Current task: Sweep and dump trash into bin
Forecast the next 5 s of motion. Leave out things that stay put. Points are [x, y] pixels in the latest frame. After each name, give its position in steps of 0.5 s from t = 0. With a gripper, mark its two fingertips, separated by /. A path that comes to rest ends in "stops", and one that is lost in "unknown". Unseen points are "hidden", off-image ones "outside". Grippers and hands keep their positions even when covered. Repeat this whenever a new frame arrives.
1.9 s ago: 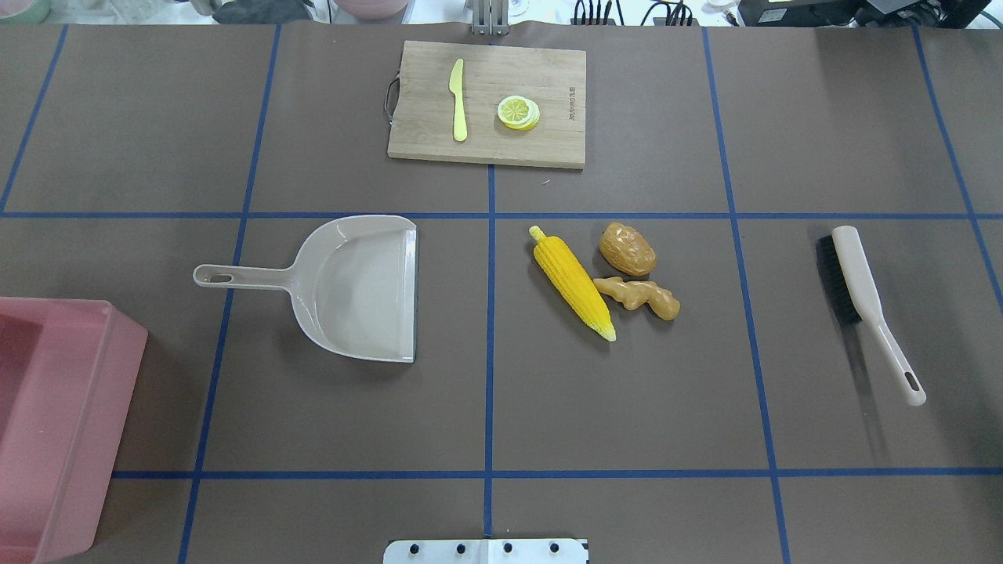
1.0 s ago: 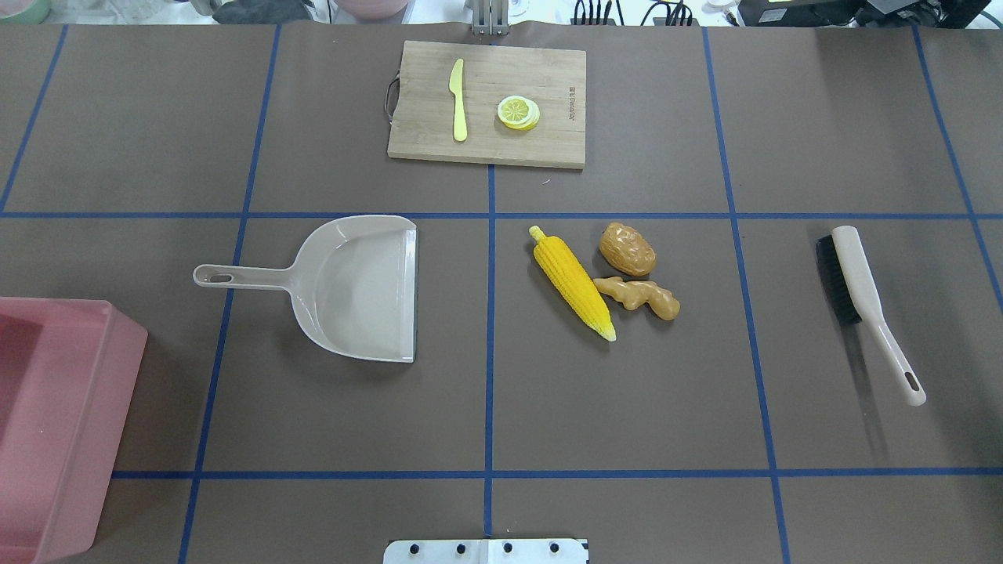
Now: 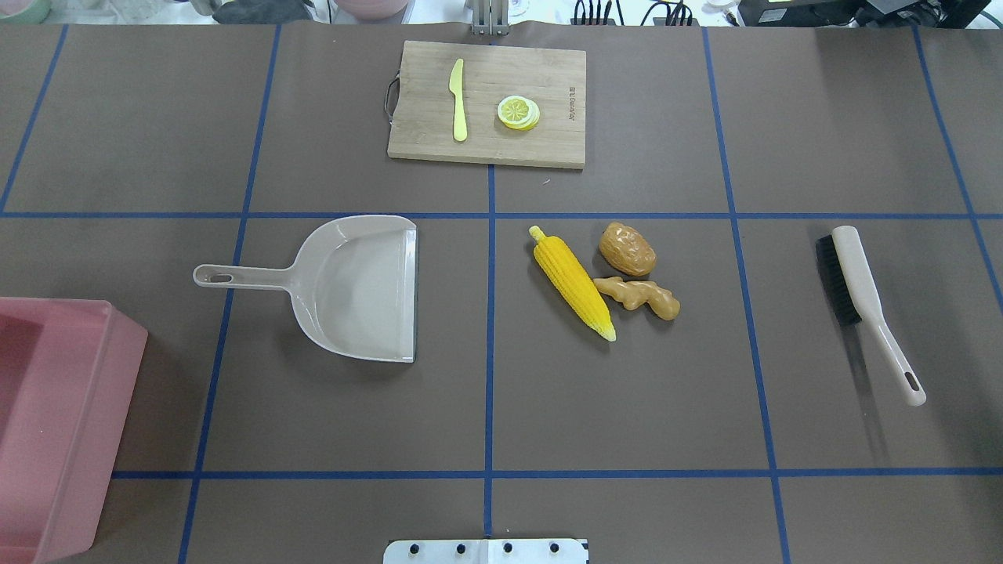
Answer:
robot's left gripper: outside outside outside outside outside outside outside [76, 139]/[122, 179] [141, 159]/[158, 216] [205, 194]/[205, 253] [251, 232]/[246, 288]
robot's right gripper: outside outside outside outside outside [996, 346]/outside [942, 371]/outside [892, 339]/[961, 339] [881, 344]/[948, 344] [871, 358]/[935, 356] [866, 368]/[924, 365]

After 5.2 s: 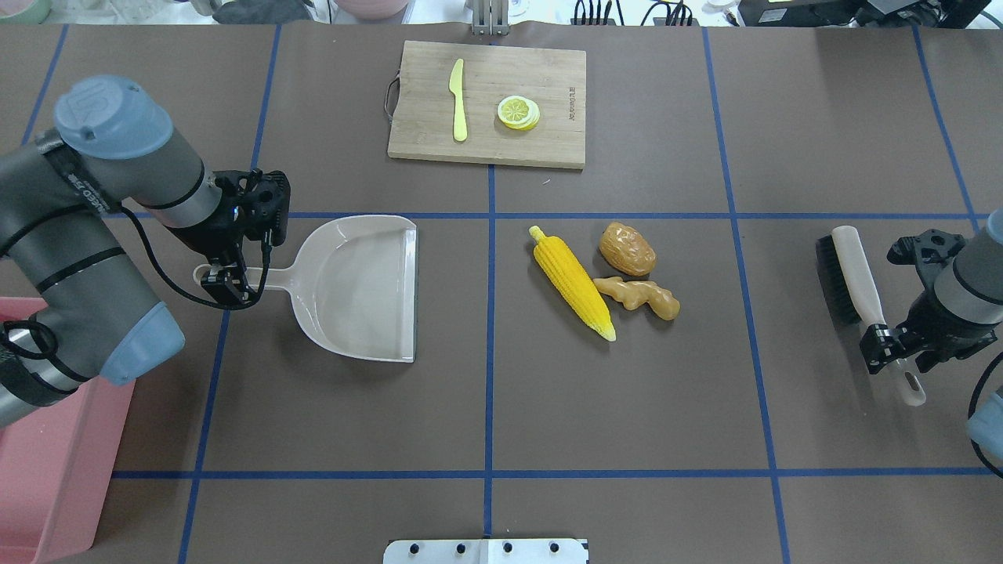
white dustpan: [342, 287] [342, 287] [342, 287] [340, 284] [338, 269] [342, 247] [356, 232] [398, 240] [440, 248] [454, 256] [460, 265]
white brush with black bristles: [863, 304] [864, 301] [863, 296] [835, 275] [813, 254] [791, 228] [775, 211] [777, 223] [779, 234] [742, 258] [696, 284]
robot's left gripper: [260, 243]/[253, 298] [260, 255]/[253, 308] [257, 261]/[251, 310] [253, 282]/[251, 302] [247, 279]/[245, 296] [223, 261]/[222, 279] [263, 243]/[262, 261] [313, 243]/[313, 261] [348, 250]/[348, 268] [361, 267]/[361, 284] [367, 270]/[367, 286]
robot's right gripper: [870, 369]/[919, 367] [883, 371]/[901, 370] [872, 362]/[891, 362] [838, 336]/[857, 335] [826, 322]/[843, 321] [806, 299]/[821, 294] [791, 276]/[806, 275] [797, 287]/[812, 288] [803, 303]/[815, 304] [753, 324]/[765, 325] [702, 354]/[715, 355]

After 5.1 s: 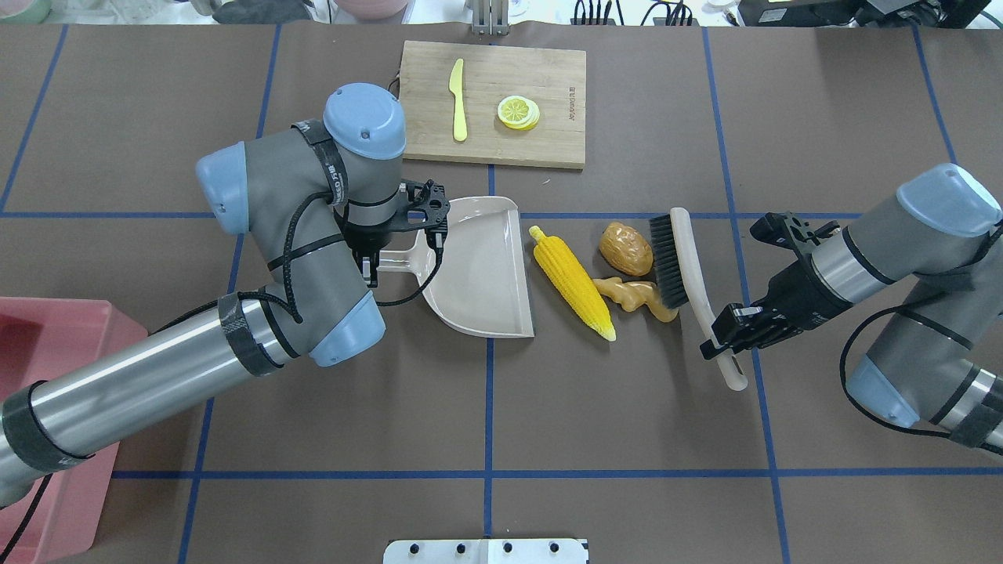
white brush with black bristles: [691, 287] [699, 287] [705, 292] [699, 308] [673, 309] [640, 300] [605, 295] [569, 290] [550, 284] [555, 264] [592, 235]
yellow corn cob: [572, 284] [572, 284] [572, 284] [572, 284] [568, 286] [552, 292] [540, 294] [528, 296] [501, 298] stops
brown potato: [627, 249] [627, 249] [627, 249] [623, 248] [608, 244] [581, 234] [558, 225] [535, 216] [530, 210] stops
tan ginger root: [638, 296] [638, 296] [638, 296] [632, 296] [613, 297] [588, 293] [571, 294] [555, 294] [544, 293] stops
robot's right gripper: [703, 354]/[715, 355] [713, 352]/[725, 353] [726, 361]/[737, 362] [719, 377]/[730, 377] [691, 375]/[703, 375] [656, 367]/[668, 368] [618, 356]/[631, 357] [577, 356]/[591, 358] [550, 350]/[565, 353] [565, 324]/[580, 328] [624, 281]/[638, 283]

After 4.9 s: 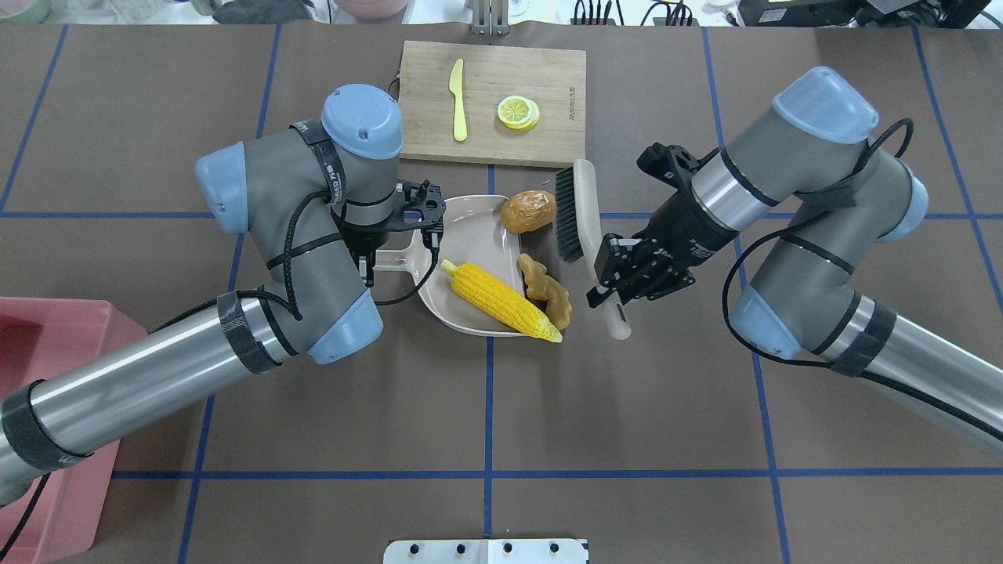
white brush with black bristles: [588, 240] [614, 208] [591, 238] [569, 238] [548, 243] [545, 240] [582, 221] [638, 235] [631, 287] [615, 310] [594, 321]
brown potato: [528, 211] [530, 210] [522, 210] [508, 212] [479, 221] [467, 226] [468, 226] [470, 230] stops
tan ginger root: [545, 291] [545, 290] [547, 290] [547, 290] [542, 290] [532, 285] [538, 278] [539, 279] [540, 281] [537, 282] [526, 280]
robot's right gripper: [616, 288]/[630, 291] [639, 273]/[650, 273] [617, 311]/[628, 309] [593, 302]/[605, 299] [573, 312]/[585, 310] [555, 319]/[568, 318] [606, 275]/[619, 275] [653, 295]/[667, 298] [637, 350]/[652, 355] [619, 378]/[635, 381] [582, 388]/[598, 391]

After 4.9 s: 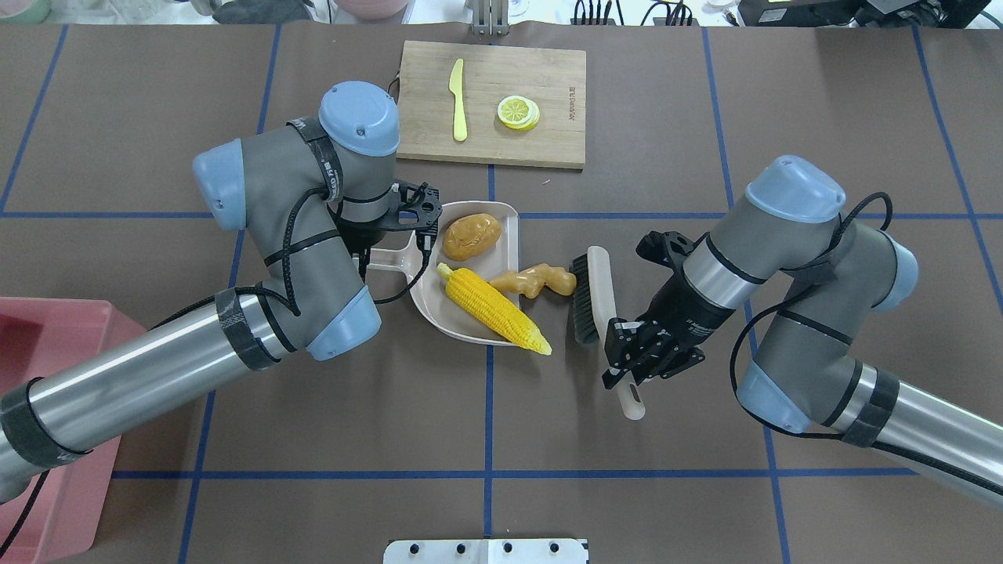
white dustpan: [453, 271] [453, 271] [451, 269] [450, 261] [449, 254] [452, 243] [453, 226] [406, 158] [333, 94] [257, 43] [102, 50]
white brush with black bristles: [602, 321] [558, 316] [540, 307] [530, 293] [531, 271] [585, 207] [657, 168] [711, 151] [742, 137] [762, 119] [806, 129]
yellow corn cob: [494, 307] [489, 306] [476, 299] [469, 291] [465, 284] [472, 277] [474, 263] [429, 198] [360, 128] [290, 68] [141, 72]
brown potato: [470, 237] [469, 235] [466, 228] [471, 218] [475, 208] [479, 196] [480, 178] [422, 112] [339, 54] [254, 12] [74, 8]
tan ginger root: [533, 282] [495, 270] [477, 261] [471, 252] [466, 243] [471, 234] [473, 217] [423, 152] [348, 85] [270, 28] [115, 29]
robot's left gripper: [360, 267]/[359, 283] [360, 266]/[358, 282] [361, 264]/[359, 280] [362, 257]/[360, 274] [365, 248]/[362, 265] [367, 241]/[365, 258] [367, 225]/[364, 242] [330, 190]/[329, 208] [226, 129]/[228, 147] [125, 107]/[133, 124] [0, 153]/[11, 170]
robot's right gripper: [588, 388]/[604, 391] [556, 381]/[573, 384] [529, 369]/[545, 373] [507, 358]/[524, 363] [517, 332]/[535, 337] [567, 267]/[585, 275] [658, 222]/[673, 231] [722, 215]/[736, 222] [748, 203]/[761, 206] [783, 186]/[796, 187] [831, 200]/[847, 197]

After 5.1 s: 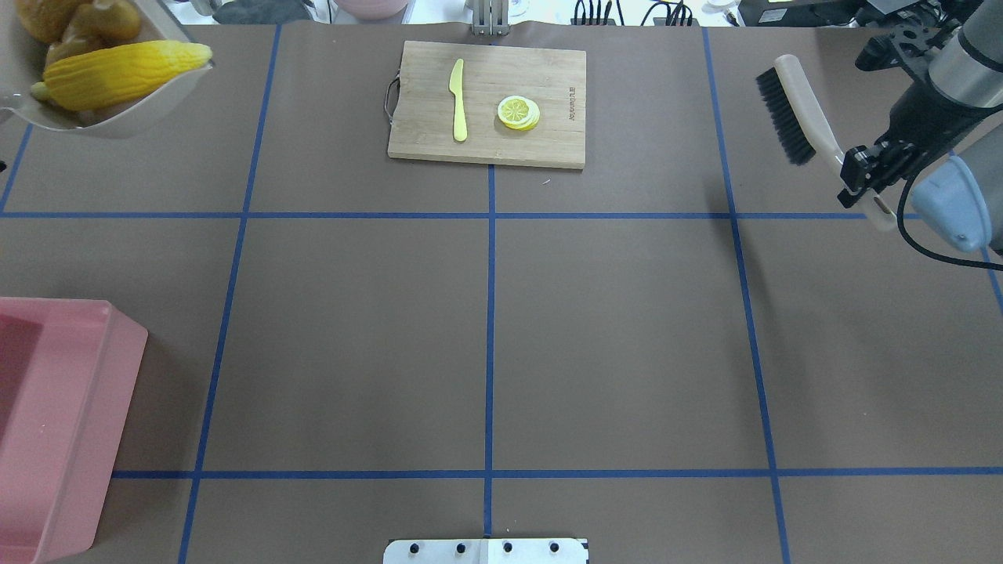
white dustpan: [82, 53] [3, 97] hidden hidden hidden hidden hidden hidden hidden hidden hidden
white brush with black bristles: [812, 132] [894, 202] [960, 240] [995, 251] [996, 252] [996, 253] [997, 255] [997, 261] [998, 267] stops
yellow corn cob: [121, 75] [17, 122] [2, 166] hidden hidden hidden hidden hidden hidden hidden hidden
tan ginger root: [94, 31] [3, 63] hidden hidden hidden hidden hidden hidden hidden hidden hidden
robot's right gripper: [843, 205]/[858, 202] [931, 276]/[949, 271] [1001, 309]/outside outside outside outside outside outside [995, 292]/outside outside outside

